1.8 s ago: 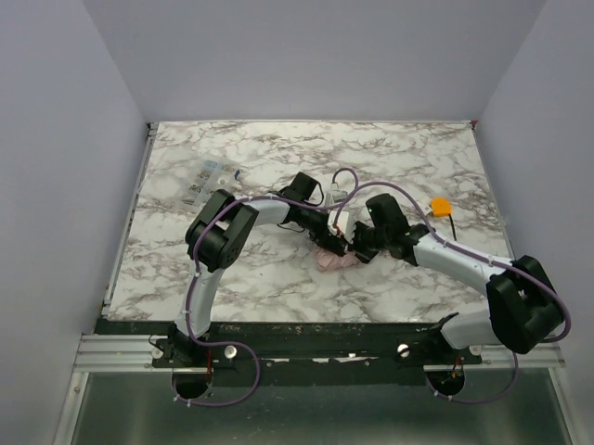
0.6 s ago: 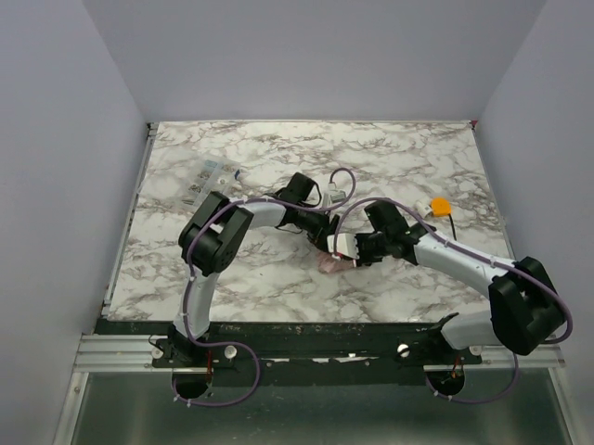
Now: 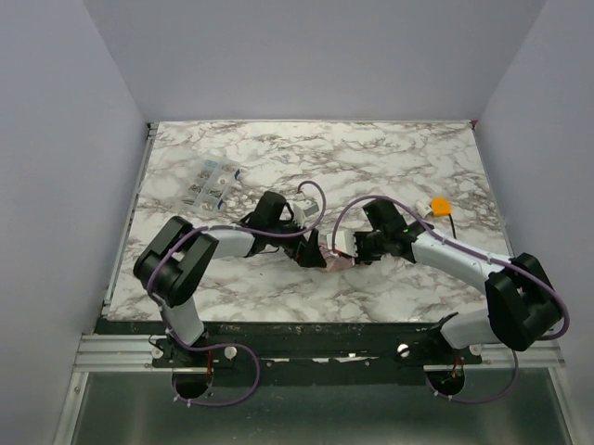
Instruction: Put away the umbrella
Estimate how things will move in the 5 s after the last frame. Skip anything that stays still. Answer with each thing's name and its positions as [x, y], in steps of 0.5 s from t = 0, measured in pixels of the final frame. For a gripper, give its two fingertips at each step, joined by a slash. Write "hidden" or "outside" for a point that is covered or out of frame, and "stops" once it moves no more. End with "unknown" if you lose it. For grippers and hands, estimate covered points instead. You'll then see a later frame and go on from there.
folded pink and black umbrella: [355, 256] [355, 256] [356, 254] [358, 253] [362, 253] [365, 252] [368, 252] [368, 252] [368, 249] [368, 246] [367, 243]
robot's left gripper: [313, 250]/[326, 263] [277, 224]/[295, 242] [308, 233]/[309, 265] [326, 236]/[323, 268] [323, 244]/[329, 275] [329, 237]/[339, 266] [331, 235]/[341, 264] [336, 232]/[345, 262] [344, 244]/[345, 252] [345, 240]/[345, 243] [344, 237]/[345, 239]
robot's right gripper: [354, 252]/[354, 251] [354, 252]/[354, 251] [354, 252]/[353, 251] [357, 249]/[357, 248] [358, 249]/[358, 248] [358, 251]/[358, 250] [359, 251]/[359, 251] [359, 252]/[358, 252] [358, 252]/[358, 252] [360, 251]/[360, 250] [364, 245]/[364, 244]

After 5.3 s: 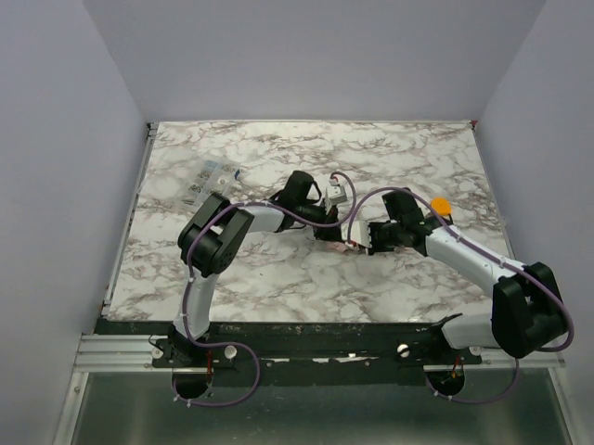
robot's right gripper: [366, 242]/[366, 241] [366, 242]/[366, 241] [364, 246]/[364, 245] [363, 253]/[363, 253] [360, 255]/[360, 254] [360, 255]/[360, 254] [362, 260]/[361, 253] [364, 267]/[361, 252] [365, 265]/[362, 251] [362, 260]/[361, 252] [362, 257]/[362, 253]

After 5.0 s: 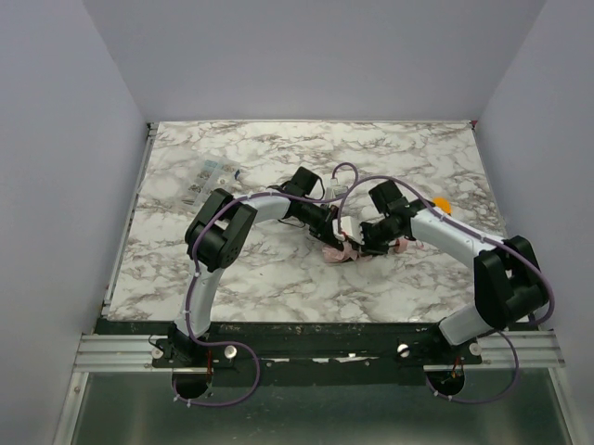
robot's left gripper: [340, 246]/[341, 247] [339, 245]/[340, 246] [339, 245]/[340, 245] [339, 245]/[340, 245] [339, 245]/[340, 245] [339, 245]/[340, 245] [338, 243]/[339, 243] [337, 241]/[339, 241] [336, 240]/[340, 241] [331, 241]/[339, 242] [334, 225]/[344, 226]
robot's right gripper: [363, 256]/[362, 253] [362, 253]/[361, 251] [362, 253]/[361, 251] [362, 253]/[362, 251] [363, 254]/[362, 252] [363, 256]/[362, 251] [362, 249]/[361, 247] [361, 247]/[360, 240] stops

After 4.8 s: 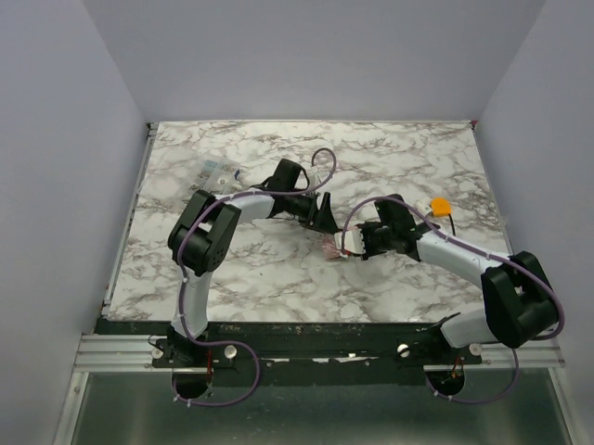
robot's left gripper: [331, 231]/[340, 233] [346, 229]/[355, 230] [347, 230]/[353, 231] [348, 231]/[354, 233] [352, 234]/[357, 236] stops
robot's right gripper: [361, 246]/[360, 241] [361, 247]/[360, 242] [361, 246]/[360, 240] [361, 248]/[360, 240] [367, 254]/[366, 241] [380, 265]/[378, 250] [378, 270]/[374, 241] [370, 257]/[368, 237] [368, 258]/[367, 239] [367, 252]/[367, 240] [367, 248]/[367, 237]

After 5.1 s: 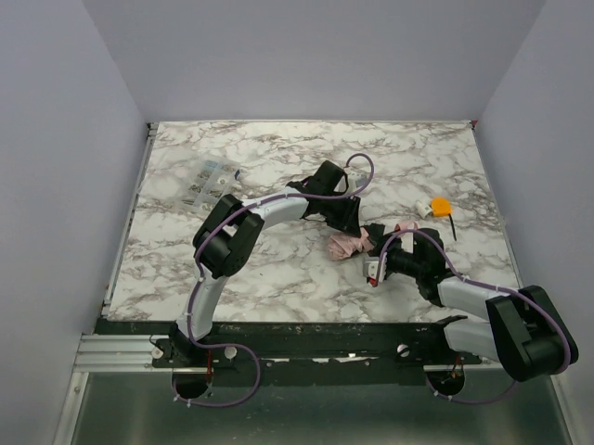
folded pink and black umbrella: [365, 240] [365, 240] [365, 240] [359, 241] [349, 243] stops
robot's left gripper: [354, 234]/[359, 236] [354, 234]/[359, 236] [353, 234]/[360, 236] [343, 231]/[358, 237] [330, 234]/[346, 242] [327, 229]/[345, 236] [311, 217]/[331, 230] [310, 266]/[320, 270] [321, 257]/[331, 260] [320, 252]/[332, 257] [278, 236]/[302, 247]
robot's right gripper: [367, 249]/[367, 236] [366, 248]/[366, 242] [367, 244]/[367, 244] [366, 243]/[366, 242] [367, 245]/[367, 244] [365, 242]/[365, 227] [386, 211]/[392, 204] [401, 215]/[404, 213] [384, 226]/[385, 225] [384, 226]/[390, 221] [372, 246]/[360, 217]

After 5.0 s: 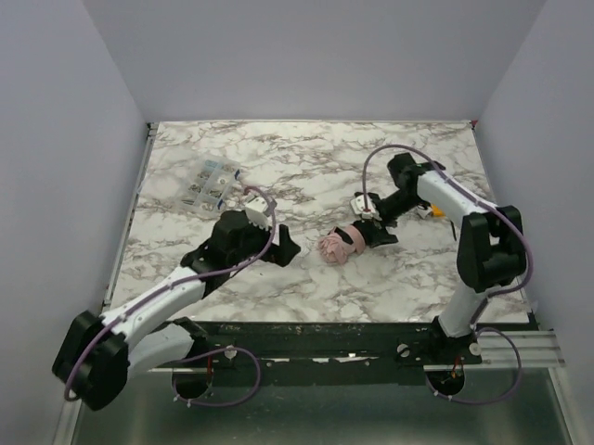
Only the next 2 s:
folded pink and black umbrella: [352, 241] [352, 242] [353, 229] [352, 214] [347, 210]
robot's left gripper: [276, 235]/[301, 247] [249, 242]/[276, 253] [249, 243]/[276, 254] [252, 244]/[278, 255] [259, 243]/[284, 254]
robot's right gripper: [369, 247]/[356, 218] [347, 251]/[336, 225] [343, 238]/[345, 221] [341, 210]/[356, 206] [331, 208]/[358, 209]

